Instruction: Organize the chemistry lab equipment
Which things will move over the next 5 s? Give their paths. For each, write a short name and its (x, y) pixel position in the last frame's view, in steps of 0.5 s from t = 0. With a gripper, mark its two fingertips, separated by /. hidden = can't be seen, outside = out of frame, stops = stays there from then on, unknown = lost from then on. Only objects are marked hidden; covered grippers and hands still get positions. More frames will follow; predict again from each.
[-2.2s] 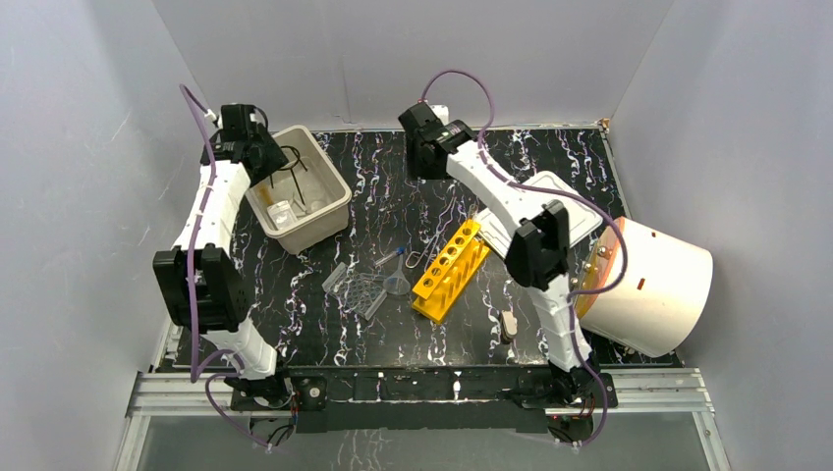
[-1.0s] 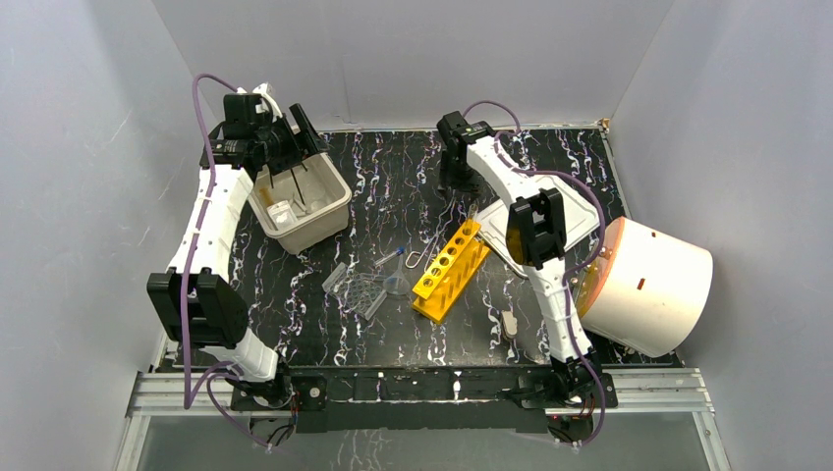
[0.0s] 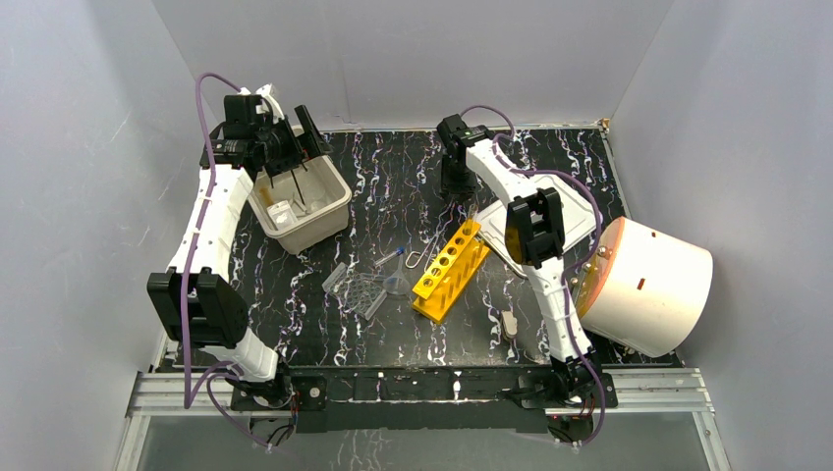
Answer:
metal crucible tongs: (432, 235) (432, 235) (433, 232) (432, 220) (429, 210) (428, 208) (427, 206) (379, 183) (310, 168) (273, 199) (275, 205)
robot's left gripper: (297, 164)/(330, 149) (306, 161)/(338, 147) (357, 170)/(386, 162) (392, 193)/(418, 186) (424, 206)/(441, 203) (437, 206)/(438, 206) (434, 201)/(435, 201) (379, 159)/(380, 158) (288, 165)/(290, 163) (271, 190)/(272, 189) (269, 196)/(271, 195)
robot's right gripper: (448, 201)/(460, 202) (450, 201)/(455, 201) (448, 195)/(450, 196) (448, 166)/(450, 166) (444, 166)/(445, 167) (444, 157)/(445, 157) (437, 145)/(455, 149) (448, 117)/(467, 123) (450, 142)/(469, 147) (445, 141)/(465, 145) (442, 147)/(461, 152)

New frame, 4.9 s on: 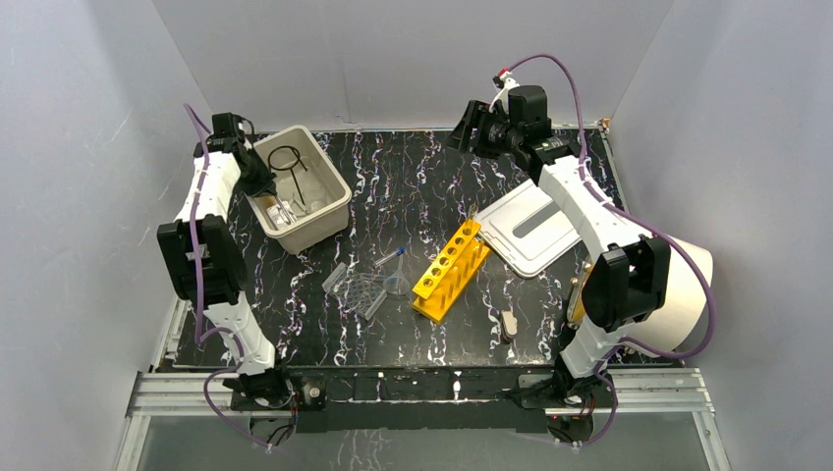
metal crucible tongs: (276, 204) (274, 207) (273, 208) (276, 206) (276, 206) (277, 205) (291, 193) stops
beige plastic bin: (292, 190) (292, 190) (292, 190) (292, 190) (292, 190) (293, 189) (309, 179) stops
robot's left gripper: (272, 194)/(274, 193) (268, 197)/(271, 196) (266, 198)/(270, 196) (226, 181)/(260, 161) (238, 204)/(267, 180) (260, 202)/(283, 181) (276, 187)/(295, 167) (256, 179)/(282, 158) (235, 177)/(268, 157) (244, 180)/(282, 163) (240, 178)/(280, 161)
robot's right gripper: (444, 142)/(463, 146) (441, 147)/(460, 152) (434, 153)/(453, 157) (427, 158)/(446, 161) (418, 165)/(439, 166) (411, 174)/(432, 173) (385, 213)/(406, 202) (391, 241)/(408, 234) (398, 260)/(410, 257) (399, 265)/(408, 264) (401, 264)/(405, 264)

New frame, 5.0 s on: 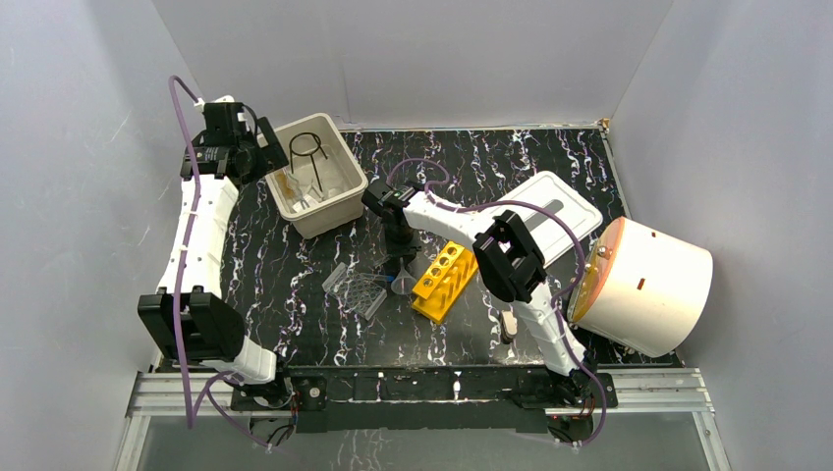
clear plastic funnel: (402, 280) (402, 276) (405, 245) (413, 171) (392, 155) (382, 159) (379, 165) (377, 171) (372, 177) (315, 163) (304, 191)
robot's left gripper: (239, 179)/(279, 162) (243, 177)/(282, 160) (260, 164)/(298, 147) (297, 154)/(329, 139) (359, 152)/(375, 139) (380, 159)/(390, 145) (386, 160)/(391, 151) (385, 162)/(389, 156) (383, 165)/(388, 160) (351, 164)/(359, 159) (305, 175)/(316, 170)
robot's right gripper: (402, 264)/(405, 264) (402, 265)/(404, 265) (403, 258)/(404, 258) (409, 193)/(410, 194) (404, 127)/(405, 127) (381, 127)/(382, 127) (372, 134)/(373, 134) (368, 140)/(370, 140) (367, 135)/(375, 140) (378, 108)/(393, 119) (396, 140)/(414, 148)

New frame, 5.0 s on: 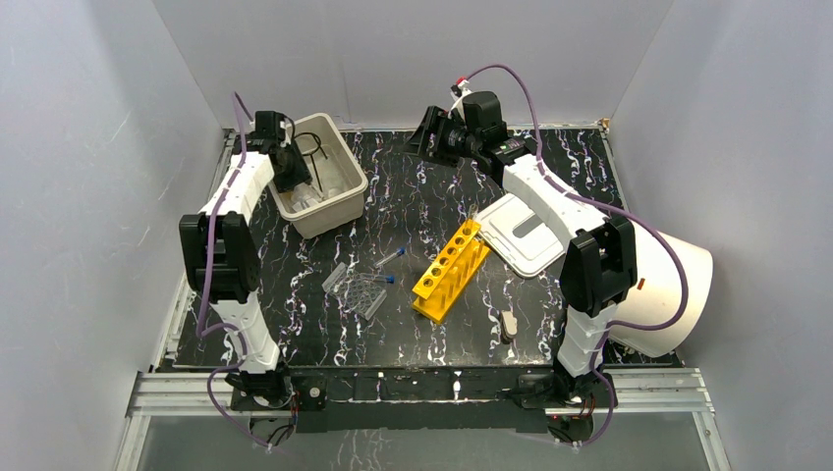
clear plastic funnel: (303, 194) (296, 188) (288, 186) (288, 189) (288, 190) (288, 190) (288, 190) hidden hidden hidden hidden
robot's left gripper: (296, 188)/(307, 183) (285, 183)/(297, 179) (273, 179)/(284, 174) (269, 180)/(288, 172) (267, 159)/(297, 145) (270, 182)/(307, 171) (276, 196)/(310, 183) (284, 198)/(318, 186) (287, 198)/(323, 187) (286, 198)/(322, 188) (294, 198)/(329, 188)
robot's right gripper: (402, 149)/(422, 156) (404, 151)/(424, 157) (406, 153)/(426, 159) (406, 159)/(427, 164) (394, 175)/(419, 174) (371, 237)/(398, 222) (370, 247)/(390, 238) (384, 251)/(406, 248) (394, 249)/(414, 253) (394, 249)/(404, 251) (393, 242)/(397, 242)

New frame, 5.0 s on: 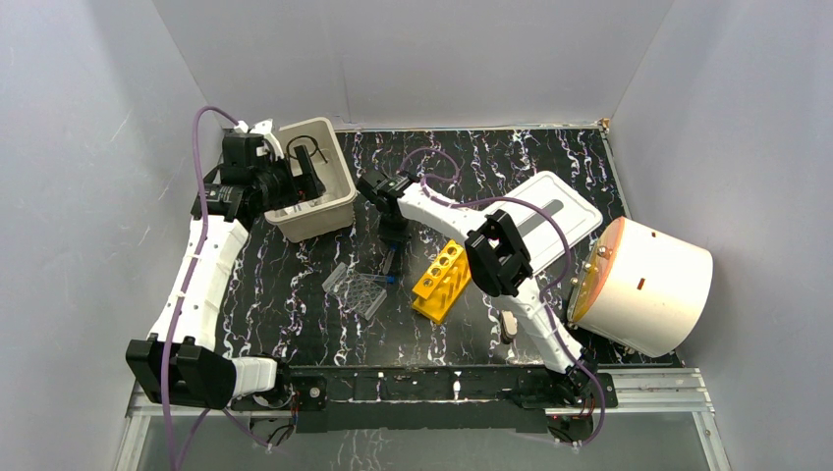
blue-capped test tube: (389, 259) (393, 240) (397, 198) (390, 200) (390, 197) (391, 196) (390, 198) (389, 200) (391, 200) (405, 187) (347, 254)
robot's left gripper: (288, 198)/(324, 187) (310, 200)/(343, 190) (357, 208)/(380, 197) (392, 211)/(398, 207) (393, 210)/(395, 210) (391, 215)/(393, 215) (391, 215)/(393, 216) (391, 215)/(393, 216) (380, 212)/(398, 218) (288, 183)/(317, 170) (238, 193)/(267, 167)
robot's right gripper: (394, 246)/(398, 247) (396, 228)/(399, 228) (401, 179)/(404, 180) (390, 180)/(393, 182) (387, 173)/(405, 180) (387, 179)/(401, 186) (389, 190)/(398, 194) (389, 191)/(395, 195) (393, 188)/(397, 189) (393, 180)/(397, 179) (342, 234)/(346, 231)

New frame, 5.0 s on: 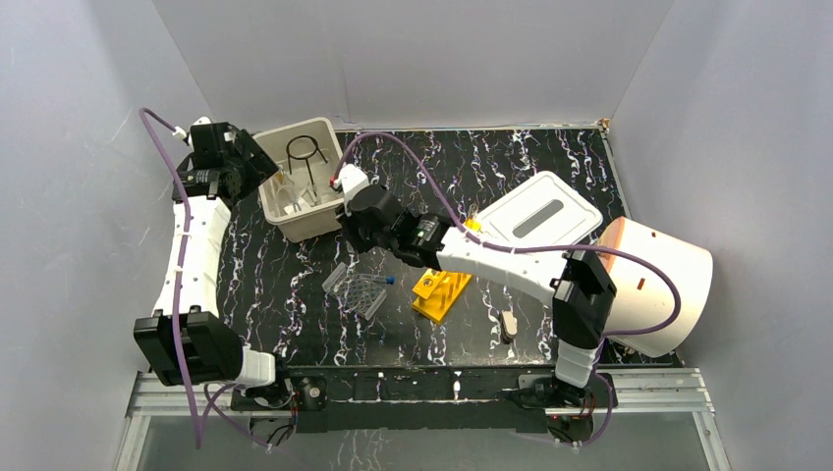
blue-capped test tube: (346, 255) hidden hidden hidden hidden hidden (335, 282) stops
robot's left gripper: (239, 194)/(269, 169) (235, 194)/(262, 166) (234, 195)/(261, 168) (234, 196)/(262, 169) (234, 196)/(262, 168) (233, 192)/(261, 164) (234, 183)/(263, 156) (238, 177)/(268, 151) stops
robot's right gripper: (346, 232)/(350, 229) (326, 261)/(329, 258) (323, 270)/(326, 267) (324, 274)/(327, 270) (327, 278)/(331, 273) (320, 290)/(335, 271) (326, 250)/(347, 224) (380, 243)/(388, 233) (381, 263)/(390, 250) (382, 281)/(391, 263) (384, 277)/(387, 271)

